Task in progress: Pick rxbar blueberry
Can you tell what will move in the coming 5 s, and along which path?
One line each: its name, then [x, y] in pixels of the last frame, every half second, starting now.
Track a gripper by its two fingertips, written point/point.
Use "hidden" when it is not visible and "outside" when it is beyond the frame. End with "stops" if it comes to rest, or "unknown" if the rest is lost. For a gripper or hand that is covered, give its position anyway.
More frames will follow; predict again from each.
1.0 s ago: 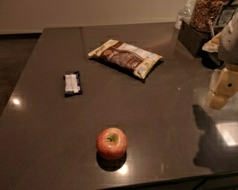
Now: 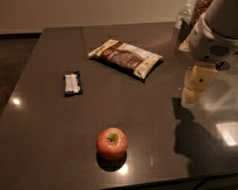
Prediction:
robot gripper: [187, 106]/[180, 49] [162, 105]/[161, 52] [135, 105]/[142, 56] [112, 106]/[127, 60] [92, 107]/[116, 64] [73, 107]/[105, 67] [61, 104]/[98, 68] [58, 101]/[95, 68] [55, 99]/[92, 68] [59, 97]/[88, 73] [62, 94]/[81, 78]

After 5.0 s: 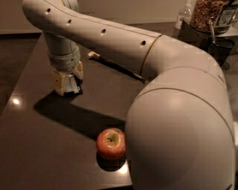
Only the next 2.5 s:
blue and white snack bar: [72, 84] [70, 82] [68, 79] [63, 74] [57, 68] [54, 65]
robot gripper: [62, 94]/[81, 78] [66, 87]/[77, 77] [64, 83]/[74, 73] [59, 78]/[69, 68] [54, 73]/[64, 63] [51, 69]/[61, 59]

